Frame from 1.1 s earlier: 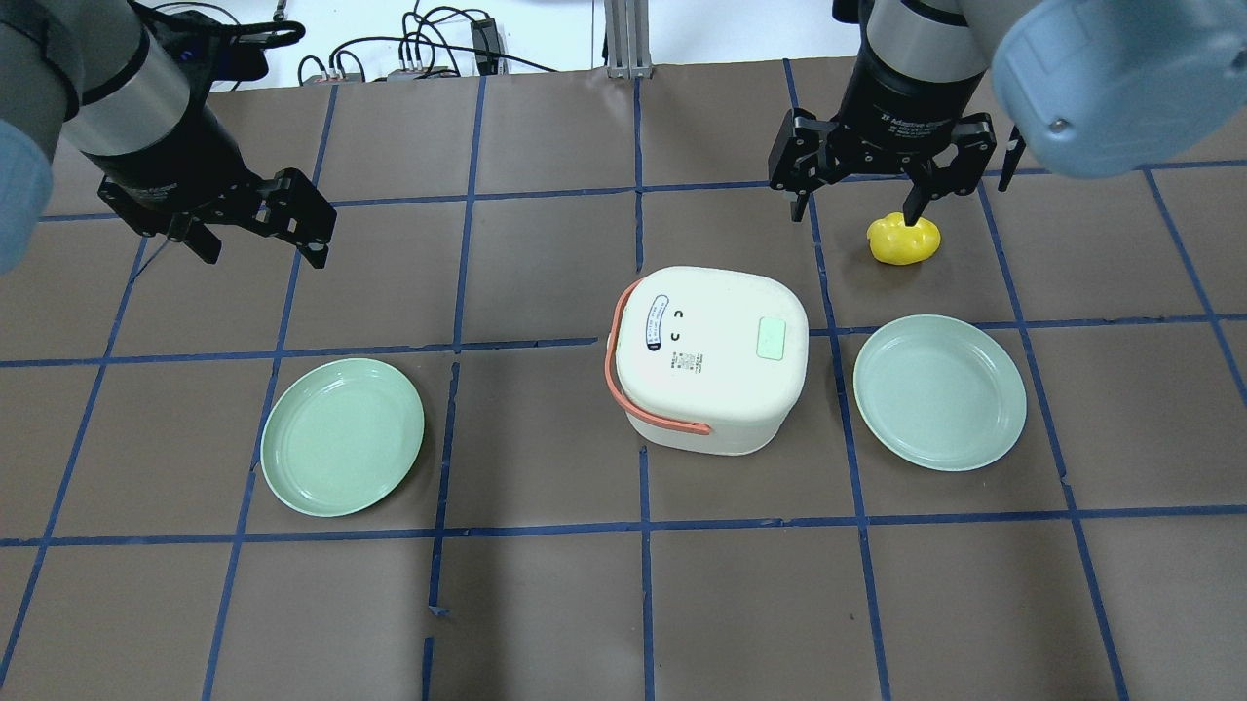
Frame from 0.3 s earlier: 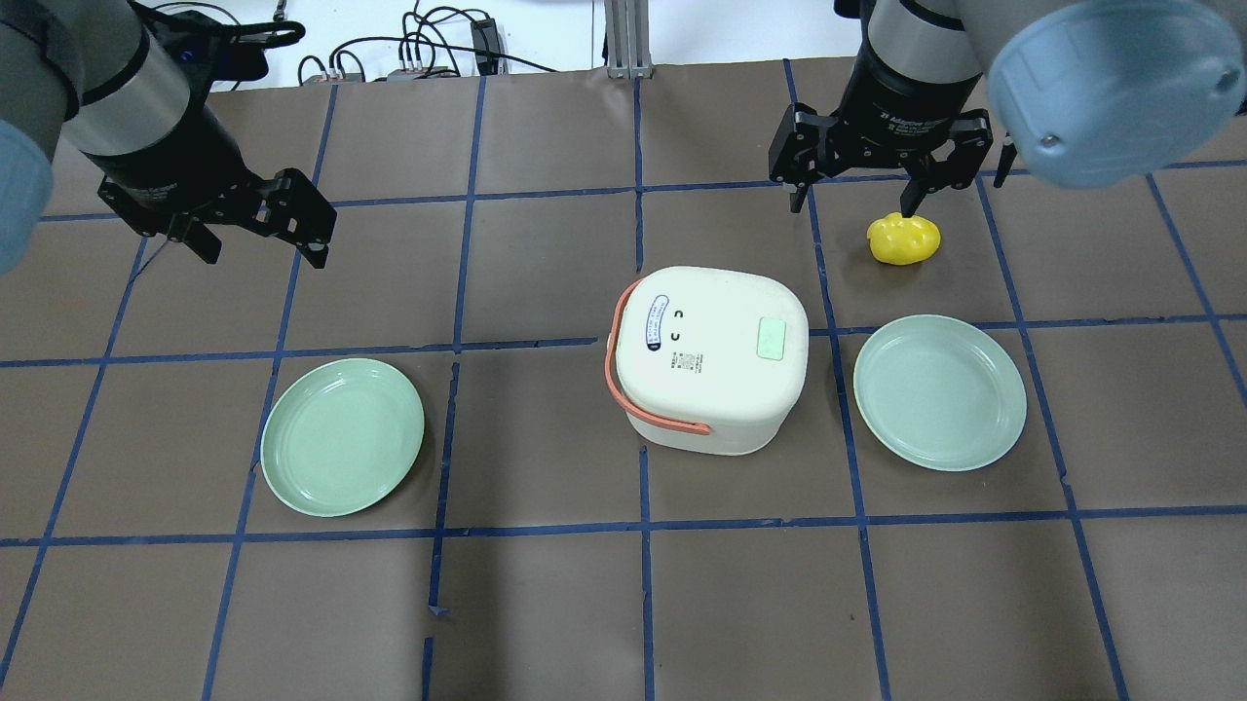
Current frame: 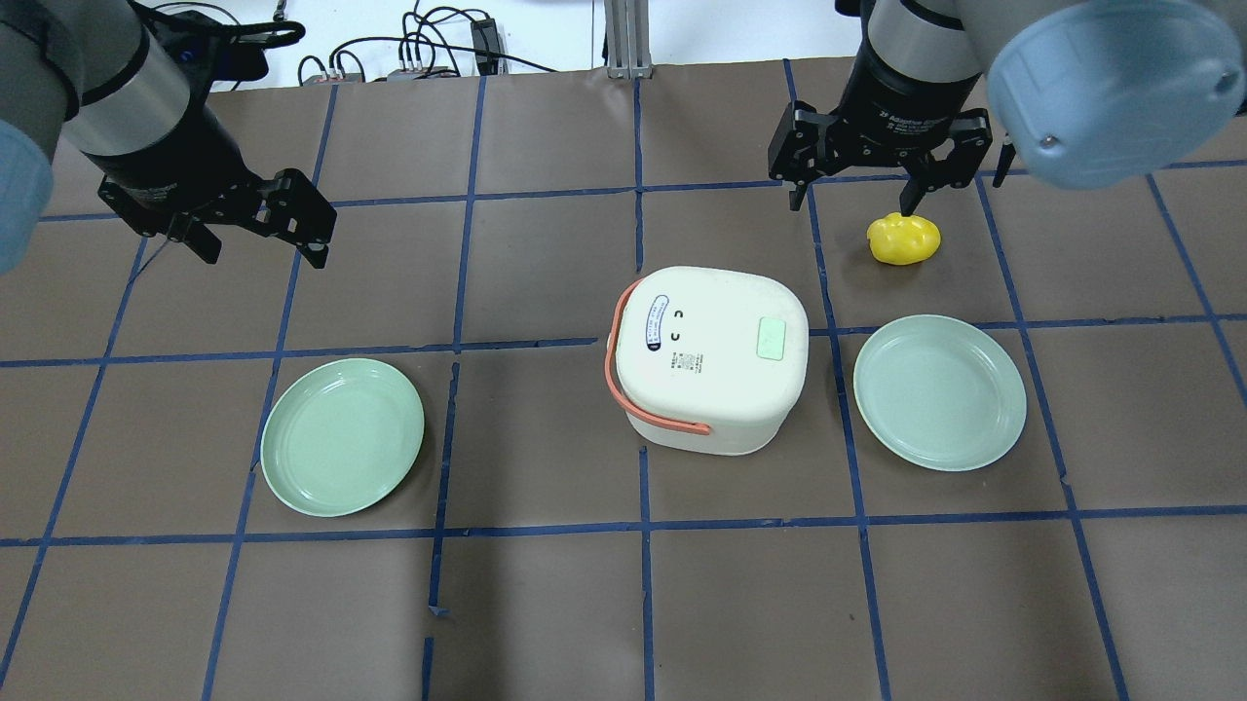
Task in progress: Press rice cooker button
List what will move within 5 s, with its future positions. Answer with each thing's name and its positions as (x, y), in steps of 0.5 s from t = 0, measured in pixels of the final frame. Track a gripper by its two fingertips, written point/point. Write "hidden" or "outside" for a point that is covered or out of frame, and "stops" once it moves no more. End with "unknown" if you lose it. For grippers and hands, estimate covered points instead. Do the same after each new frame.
robot's right gripper: (797, 202)/(898, 208) (785, 210)/(885, 222) (784, 205)/(882, 217) (783, 203)/(882, 216) (784, 204)/(882, 216) (773, 233)/(853, 244) (777, 300)/(786, 302) (779, 333)/(783, 334) (777, 336)/(782, 337) (771, 326)/(777, 327) (769, 328)/(775, 329)

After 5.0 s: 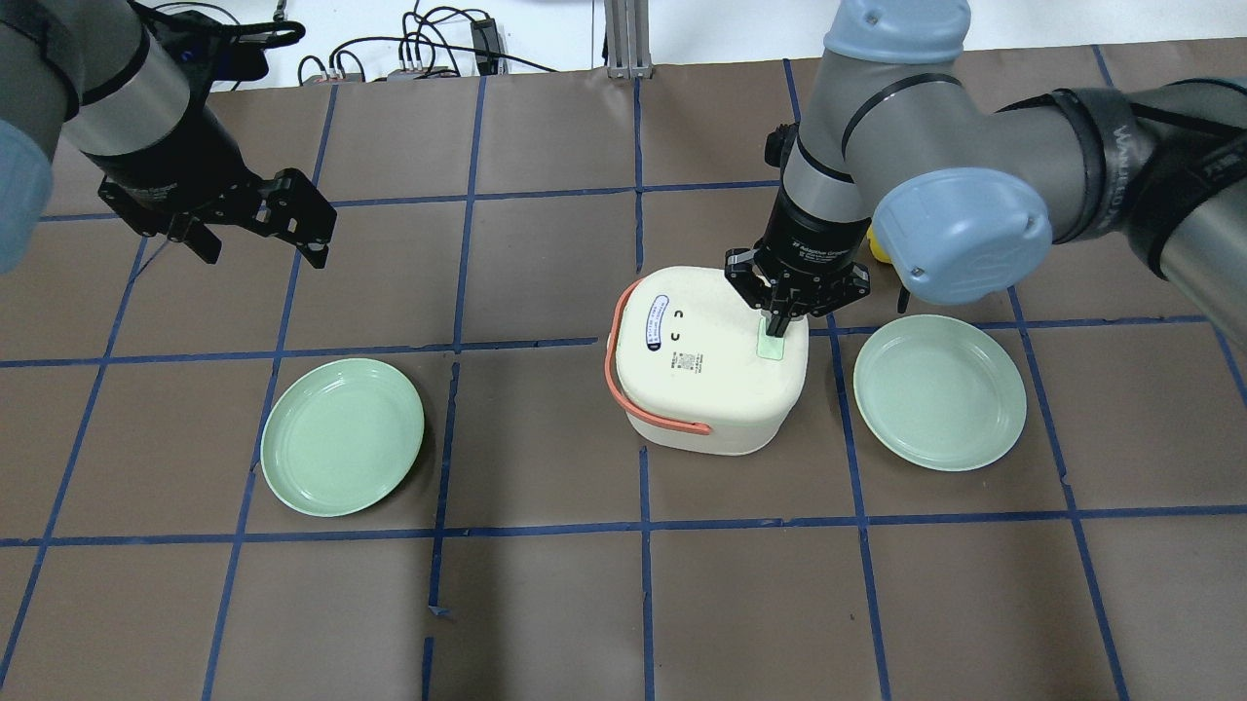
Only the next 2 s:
white rice cooker lid: (711, 345) (711, 345) (700, 326) (688, 306) (650, 290)
robot's right gripper: (769, 328)/(775, 328) (769, 330)/(774, 331) (767, 326)/(774, 328) (771, 265)/(795, 269) (810, 181)/(907, 193)

